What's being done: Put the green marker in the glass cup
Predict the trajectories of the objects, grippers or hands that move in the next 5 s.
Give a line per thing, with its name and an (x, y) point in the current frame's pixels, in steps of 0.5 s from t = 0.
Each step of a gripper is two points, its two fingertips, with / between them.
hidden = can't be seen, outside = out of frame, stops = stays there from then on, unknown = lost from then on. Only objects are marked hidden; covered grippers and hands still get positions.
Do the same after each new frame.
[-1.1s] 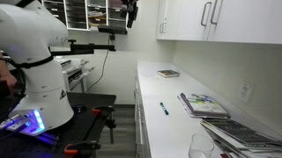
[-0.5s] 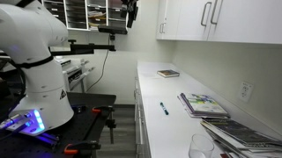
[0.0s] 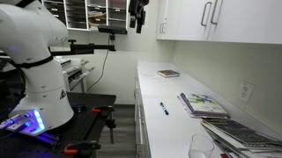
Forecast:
green marker: (164, 108) (164, 108) (164, 108) (164, 108) (164, 108) (164, 108) (165, 109) (172, 113) (181, 115) (187, 118) (195, 123)
gripper: (133, 28)/(138, 33) (152, 69)/(159, 64) (165, 93)/(174, 87) (166, 105)/(176, 101) (163, 108)/(174, 105) (163, 113)/(171, 112) (167, 113)/(169, 113) (174, 118)/(177, 118) (184, 117)/(187, 117) (187, 113)/(191, 113) (200, 114)/(204, 114)

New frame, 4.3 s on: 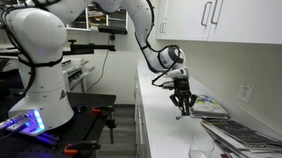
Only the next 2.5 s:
green marker: (183, 116) (191, 121) (200, 126) (206, 132) (204, 142) (204, 149)
gripper: (185, 115)/(188, 115) (193, 112)/(197, 112) (204, 117)/(208, 118) (210, 129)/(215, 129) (206, 137)/(211, 137) (204, 129)/(220, 130)

